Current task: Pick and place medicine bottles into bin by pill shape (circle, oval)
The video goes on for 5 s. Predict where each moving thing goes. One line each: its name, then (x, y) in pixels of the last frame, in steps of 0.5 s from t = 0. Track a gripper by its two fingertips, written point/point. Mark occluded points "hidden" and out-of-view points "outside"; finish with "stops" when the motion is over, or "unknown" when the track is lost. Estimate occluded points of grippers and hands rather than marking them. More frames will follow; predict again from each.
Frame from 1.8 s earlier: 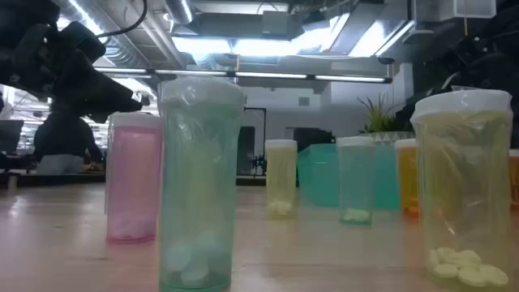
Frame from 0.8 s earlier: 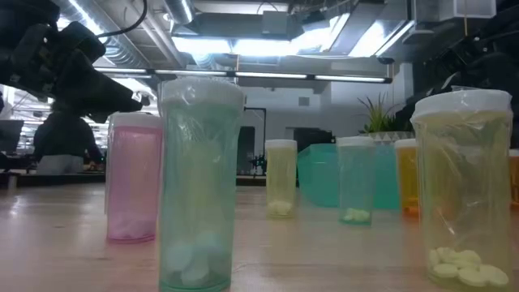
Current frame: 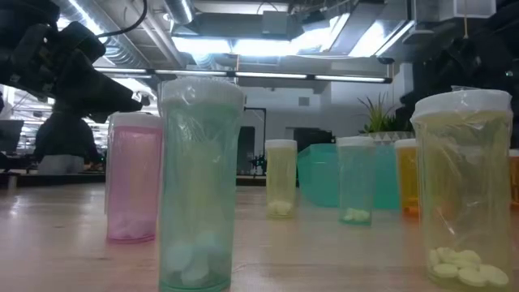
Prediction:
robot's left gripper: (141, 107)/(133, 96) (141, 107)/(133, 96) (141, 107)/(133, 96) (150, 90)/(147, 77) (153, 58)/(151, 41) (170, 28)/(164, 6) (195, 40)/(191, 22) (199, 53)/(202, 43) (205, 48)/(213, 44) (228, 25)/(235, 17) (235, 16)/(238, 4)
robot's right gripper: (400, 96)/(395, 108) (397, 69)/(391, 83) (392, 63)/(388, 77) (391, 63)/(388, 77) (388, 70)/(388, 83) (388, 73)/(388, 85) (388, 77)/(388, 88) (388, 80)/(388, 88) (386, 45)/(386, 53) (396, 24)/(393, 38) (407, 28)/(401, 45)

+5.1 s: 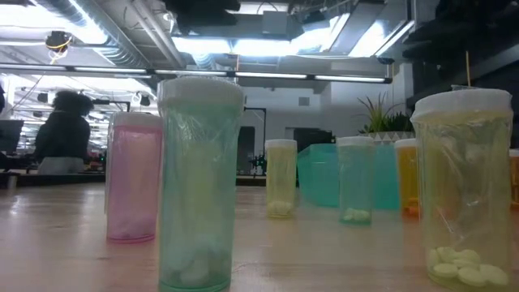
robot's left gripper: (237, 20)/(239, 7) (268, 31)/(272, 17) (282, 27)/(287, 12) (278, 1)/outside (274, 3)/outside outside outside outside stops
robot's right gripper: (409, 35)/(403, 51) (413, 54)/(408, 69) (412, 62)/(409, 77) (417, 71)/(414, 81) (447, 88)/(447, 96) (476, 90)/(477, 103) outside/(513, 96) outside outside (490, 25)/(477, 45) (484, 5)/(469, 29)

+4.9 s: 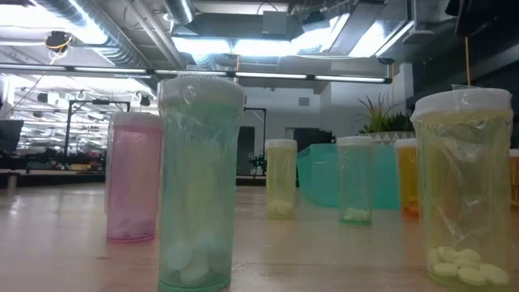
robot's left gripper: outside outside outside outside outside (169, 58)/(143, 37) (131, 137)/(90, 129) (154, 136)/(109, 119) (168, 154)/(124, 145) (177, 151)/(137, 142) (174, 149)/(145, 143)
robot's right gripper: (484, 5)/(469, 29) (484, 5)/(469, 30) (499, 1)/(477, 30) (512, 3)/(482, 41) outside outside outside outside stops

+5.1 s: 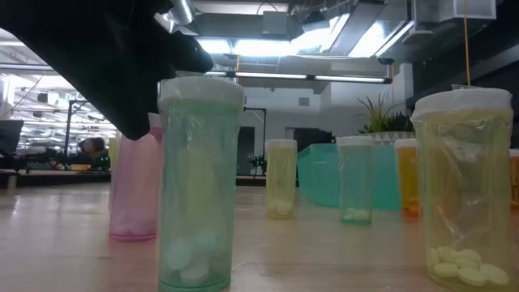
pink pill bottle: (138, 176) (183, 91) hidden hidden hidden hidden hidden hidden hidden hidden hidden
robot's left gripper: (173, 148)/(148, 143) (202, 57)/(186, 52) (210, 77)/(206, 75) (208, 142)/(206, 143) (200, 152)/(200, 153) (197, 155)/(197, 155) (196, 155)/(197, 154) (205, 145)/(207, 144) (240, 86)/(239, 75) (275, 86)/(272, 81) (250, 123)/(245, 119)

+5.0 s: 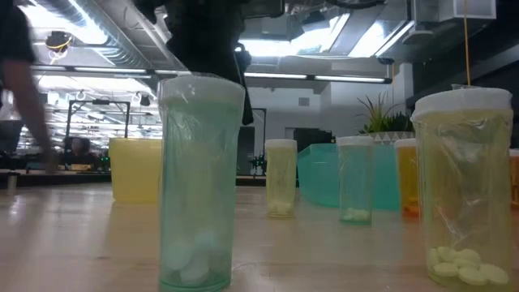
yellow pill bottle: (281, 178) (281, 178) (288, 178) (289, 179) (289, 179) (259, 134) (212, 86) (173, 133) hidden hidden hidden
robot's left gripper: (250, 123)/(245, 119) (262, 174)/(259, 176) (294, 159)/(295, 158) (297, 156)/(299, 157) (302, 153)/(303, 154) (281, 121)/(279, 120) (217, 40)/(213, 37) (185, 106)/(182, 105) (172, 147)/(171, 148) (176, 152)/(175, 153) (177, 157)/(176, 158)

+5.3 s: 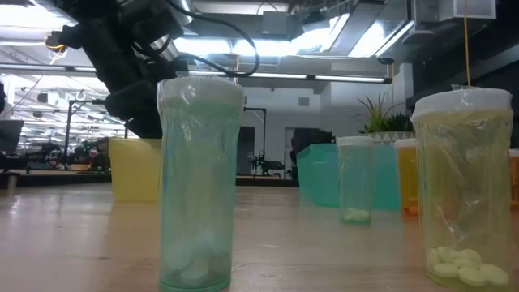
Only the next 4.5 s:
robot's left gripper: (176, 157)/(176, 158) (175, 158)/(173, 160) (184, 145)/(182, 146) (237, 67)/(237, 54) (287, 100)/(287, 94) (321, 166)/(320, 169) (348, 160)/(352, 161) (365, 149)/(373, 149) (368, 152)/(376, 153) (368, 153)/(375, 154)

